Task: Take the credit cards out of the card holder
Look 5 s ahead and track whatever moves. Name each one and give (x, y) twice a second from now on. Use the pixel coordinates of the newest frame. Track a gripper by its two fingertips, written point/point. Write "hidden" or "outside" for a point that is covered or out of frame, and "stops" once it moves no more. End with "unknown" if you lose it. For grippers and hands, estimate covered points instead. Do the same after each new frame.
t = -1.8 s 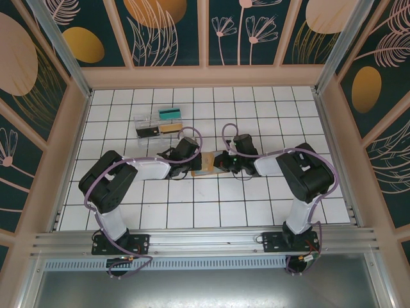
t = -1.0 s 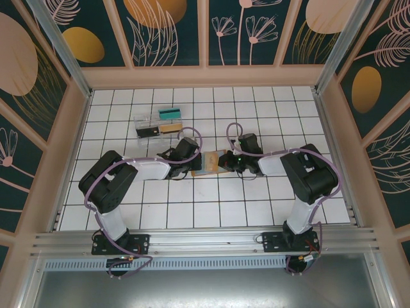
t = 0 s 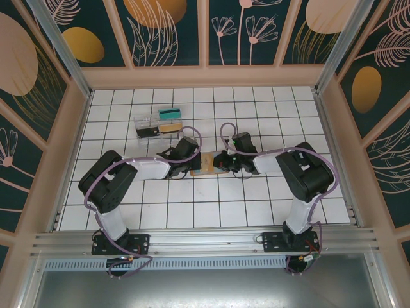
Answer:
gold credit card: (208, 162) (209, 162) (213, 161) (216, 161) (217, 160) (218, 160) (218, 160) (222, 160) (221, 156) (219, 149) (214, 149)
robot's left gripper: (198, 157)/(199, 157) (199, 157)/(199, 157) (199, 156)/(199, 156) (199, 156)/(199, 156) (199, 156)/(199, 156) (199, 156)/(199, 156) (199, 156)/(199, 156) (199, 156)/(199, 156) (198, 156)/(199, 156) (192, 149)/(203, 147) (202, 146)/(205, 145)
robot's right gripper: (212, 163)/(212, 163) (215, 162)/(215, 162) (219, 161)/(219, 161) (221, 160)/(221, 160) (223, 159)/(223, 159) (218, 160)/(221, 161) (218, 161)/(218, 161) (227, 160)/(227, 160) (233, 155)/(234, 155) (228, 148)/(228, 148) (221, 150)/(221, 150)

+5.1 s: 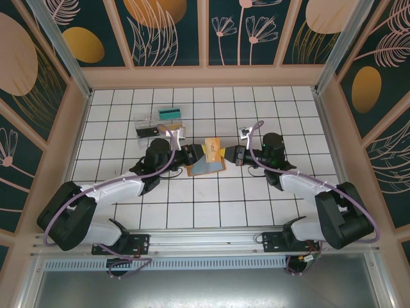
gold credit card: (213, 150) (211, 150) (209, 150) (209, 150) (193, 141) hidden hidden hidden hidden hidden hidden
robot's left gripper: (203, 145)/(206, 145) (205, 146)/(207, 145) (202, 147)/(205, 146) (204, 147)/(205, 147) (189, 137)/(189, 137) (178, 128)/(178, 128) (171, 123)/(171, 123) (171, 128)/(171, 128) (174, 128)/(174, 129) (173, 125)/(173, 126) (170, 121)/(171, 126)
robot's right gripper: (219, 150)/(220, 150) (218, 150)/(218, 150) (217, 150)/(217, 150) (215, 151)/(217, 150) (220, 149)/(230, 145) (228, 151)/(242, 145) (232, 148)/(247, 143) (231, 149)/(246, 144) (230, 150)/(245, 146) stops

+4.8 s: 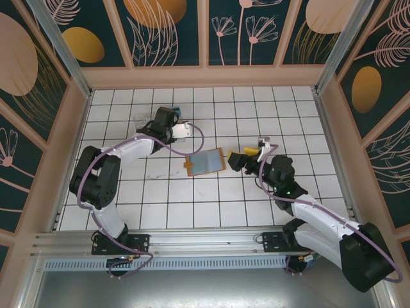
robot's left gripper: (171, 122)/(171, 126) (169, 108)/(176, 128) (148, 98)/(172, 101) (163, 143)/(175, 139) (182, 154)/(191, 152) (188, 159)/(195, 157) (185, 161)/(193, 158) (190, 161)/(199, 158) (190, 160)/(200, 158) (185, 161)/(195, 158) (191, 161)/(202, 158)
robot's right gripper: (229, 151)/(244, 147) (228, 151)/(243, 147) (222, 152)/(236, 151) (220, 157)/(225, 156) (218, 160)/(218, 160) (217, 161)/(217, 161) stops

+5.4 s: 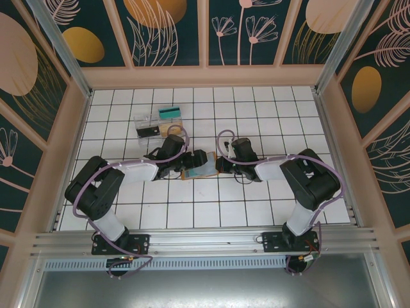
robot's left gripper: (192, 160)/(207, 155) (208, 155)/(222, 153) (202, 154)/(216, 151) (199, 157)/(213, 154) (195, 158)/(209, 156) (194, 158)/(207, 156) (198, 158)/(211, 155) (205, 157)/(216, 154) (204, 157)/(215, 155) stops
robot's right gripper: (215, 163)/(216, 163) (215, 163)/(216, 163) (223, 160)/(230, 161) (215, 161)/(218, 161) (204, 166)/(210, 166) (200, 167)/(205, 168) (204, 166)/(210, 167) (215, 161)/(217, 161) (208, 167)/(209, 167) (205, 166)/(206, 166) (211, 165)/(211, 165)

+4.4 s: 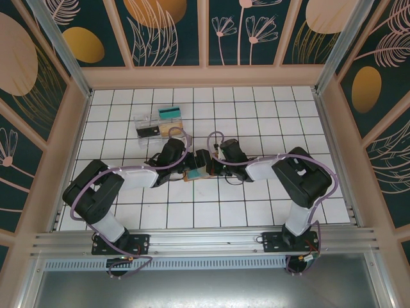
robot's left gripper: (200, 157)/(211, 154) (201, 157)/(212, 154) (201, 158)/(213, 155) (202, 158)/(213, 155) (212, 160)/(222, 157) (200, 151)/(211, 148) (191, 158)/(197, 156) (191, 163)/(192, 162) stops
robot's right gripper: (205, 166)/(205, 166) (210, 165)/(211, 165) (210, 167)/(210, 167) (206, 168)/(207, 168) (227, 157)/(228, 157) (217, 159)/(219, 159) (203, 161)/(206, 161) (199, 164)/(201, 164) stops

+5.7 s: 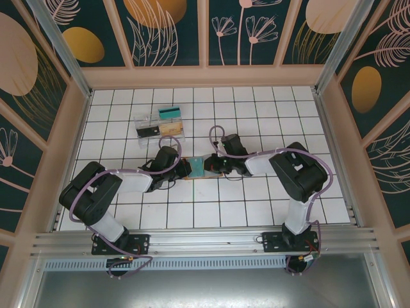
teal credit card: (197, 167) (199, 166) (198, 166) (207, 159) (216, 152) (211, 152) (205, 154) (194, 145) (183, 134) (176, 127) hidden
robot's left gripper: (190, 165)/(191, 164) (190, 165)/(190, 165) (190, 165)/(190, 165) (190, 165)/(190, 165) (188, 158)/(197, 155) (198, 148)/(202, 146) (200, 149)/(202, 148) (200, 149)/(200, 149) (184, 132)/(184, 132) (178, 112)/(178, 112) (174, 112)/(174, 112)
robot's right gripper: (203, 165)/(203, 165) (204, 163)/(206, 163) (202, 164)/(202, 164) (215, 163)/(215, 163) (222, 152)/(222, 152) (217, 151)/(217, 151) (209, 153)/(209, 153) (208, 152)/(211, 153) (217, 145)/(228, 142) (224, 149)/(239, 143) (225, 148)/(241, 143)

